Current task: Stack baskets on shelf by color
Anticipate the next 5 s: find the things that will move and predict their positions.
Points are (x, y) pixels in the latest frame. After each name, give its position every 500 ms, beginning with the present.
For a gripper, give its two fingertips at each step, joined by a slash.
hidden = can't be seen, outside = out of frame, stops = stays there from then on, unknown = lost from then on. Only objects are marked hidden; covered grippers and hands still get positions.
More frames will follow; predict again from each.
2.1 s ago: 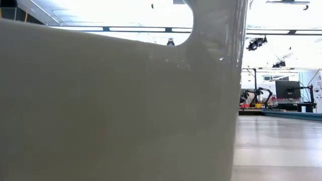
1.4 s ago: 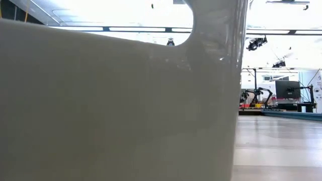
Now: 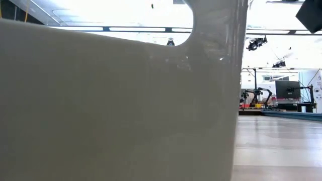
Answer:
black slotted basket: hidden hidden (305, 8) (284, 16) (176, 9) (156, 17) (139, 23) (130, 20) (122, 18) (115, 16) (111, 28)
robot's left gripper: outside outside outside outside (58, 2)/outside outside (101, 1)/outside outside (103, 7)/(97, 9) (111, 22)/(107, 27) (108, 25)/(108, 25)
robot's right gripper: outside outside outside (275, 12)/(275, 12) (193, 5)/(193, 5) (173, 16)/(173, 16) (159, 30)/(159, 30) (144, 25)/(144, 25) (141, 21)/(141, 21) (137, 17)/(137, 17) (136, 16)/(136, 17)

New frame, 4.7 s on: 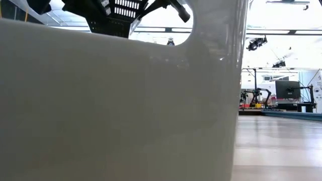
black slotted basket: (114, 16) (110, 35) (108, 19) (121, 18) (130, 30) (131, 42) (131, 46) hidden hidden hidden hidden
robot's left gripper: (109, 24)/(108, 26) (107, 25)/(107, 25) (109, 9)/(109, 9) (121, 8)/(121, 8) (130, 19)/(130, 19) (129, 34)/(129, 34) (128, 40)/(128, 40) (130, 45)/(130, 45) (130, 44)/(129, 45) (129, 38)/(128, 40) (128, 48)/(127, 49)
robot's right gripper: (137, 17)/(137, 17) (132, 15)/(137, 19) outside/(152, 3) outside outside outside outside/(175, 1) stops

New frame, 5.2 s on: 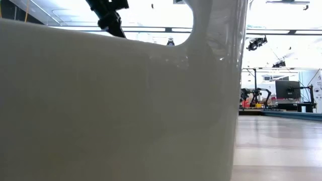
light grey plastic bin: (121, 93) (121, 93) (121, 93) (121, 93) (121, 93) (129, 88) (139, 83) (151, 50) (165, 8) (187, 3) (207, 4)
robot's left gripper: (125, 41)/(125, 42) (112, 27)/(113, 24) (99, 26)/(98, 21) (76, 19)/(73, 12) (72, 16)/(67, 9) (72, 15)/(67, 8) (71, 15)/(66, 8) (71, 15)/(66, 8) (80, 17)/(76, 12) (93, 18)/(92, 17) (97, 23)/(97, 23)
robot's right gripper: outside/(175, 1) outside outside/(187, 2) (165, 7)/(178, 21) (158, 42)/(176, 56) (152, 91)/(173, 101) (168, 122)/(169, 122) (167, 74)/(167, 74) (180, 30)/(180, 30) (193, 15)/(193, 15) (216, 16)/(216, 16)

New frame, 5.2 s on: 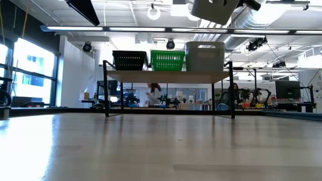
light grey plastic bin: (215, 6) (211, 19) (207, 31) (206, 38) (206, 42) (205, 46) (205, 50) (205, 50) (205, 50) (205, 48) (204, 46)
robot's right gripper: (221, 18)/(221, 18) (215, 29)/(215, 29) (215, 41)/(215, 41) (215, 48)/(215, 48) (216, 49)/(216, 49) (215, 49)/(216, 49) (212, 46)/(216, 48) (209, 36)/(213, 38) (213, 42)/(217, 43) (214, 49)/(217, 50) (213, 47)/(213, 47)

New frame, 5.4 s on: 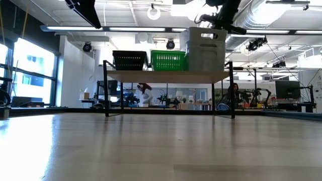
light grey plastic bin: (203, 44) (204, 44) (204, 40) (204, 35) (205, 31) (205, 37) (205, 38) (204, 41) (204, 47) (205, 49) (205, 49)
robot's left gripper: (98, 28)/(99, 28) (98, 28)/(99, 28) (98, 27)/(99, 28) (98, 27)/(99, 28) (98, 27)/(99, 28) (98, 27)/(99, 28) (98, 27)/(99, 28) (98, 27)/(99, 28) (98, 27)/(99, 28) (91, 29)/(90, 27) (47, 6)/outside
robot's right gripper: (214, 47)/(214, 47) (216, 47)/(216, 47) (215, 47)/(215, 47) (215, 40)/(215, 40) (217, 37)/(217, 37) (217, 44)/(217, 44) (217, 45)/(217, 45) (215, 44)/(215, 44) (211, 43)/(216, 45) (210, 31)/(214, 33) (202, 16)/(206, 19)

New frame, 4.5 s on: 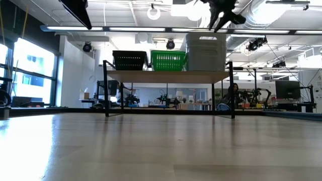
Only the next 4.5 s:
robot's left gripper: (91, 29)/(90, 27) (47, 6)/outside outside outside outside outside outside outside (15, 56)/(15, 56) (105, 35)/(105, 35)
robot's right gripper: (210, 31)/(214, 33) (202, 16)/(206, 19) outside/(206, 3) outside outside outside outside outside outside outside

